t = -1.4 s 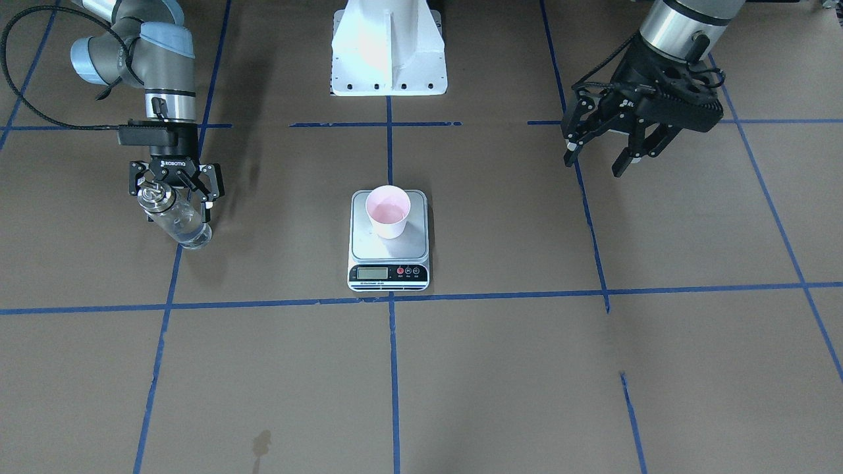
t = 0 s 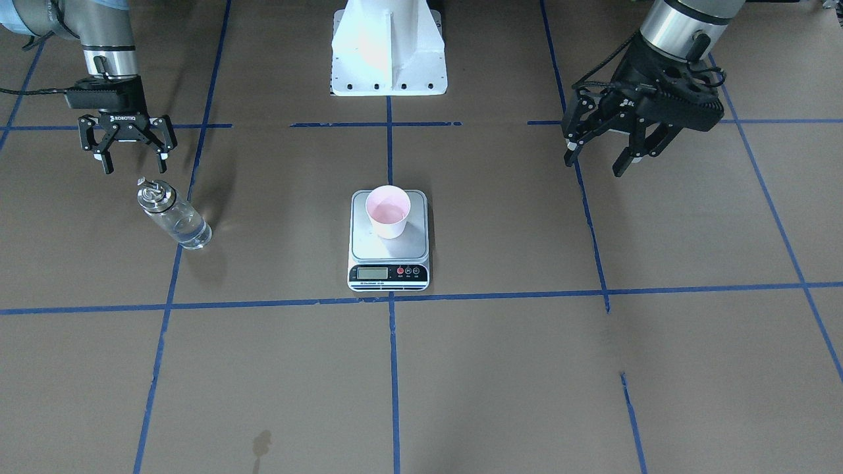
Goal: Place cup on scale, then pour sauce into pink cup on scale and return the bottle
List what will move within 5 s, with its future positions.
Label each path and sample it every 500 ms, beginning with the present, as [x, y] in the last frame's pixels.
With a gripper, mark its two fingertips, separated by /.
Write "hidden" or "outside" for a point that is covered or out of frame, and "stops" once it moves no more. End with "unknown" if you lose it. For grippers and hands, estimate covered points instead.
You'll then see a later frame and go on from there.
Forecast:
robot's left gripper: [613, 173]/[568, 163] [616, 179]/[571, 169] [664, 202]/[617, 192] [804, 242]/[747, 228] outside/[831, 238] outside outside stops
robot's right gripper: [162, 173]/[113, 174] [120, 177]/[68, 177] [6, 185]/outside outside outside outside outside outside outside outside outside

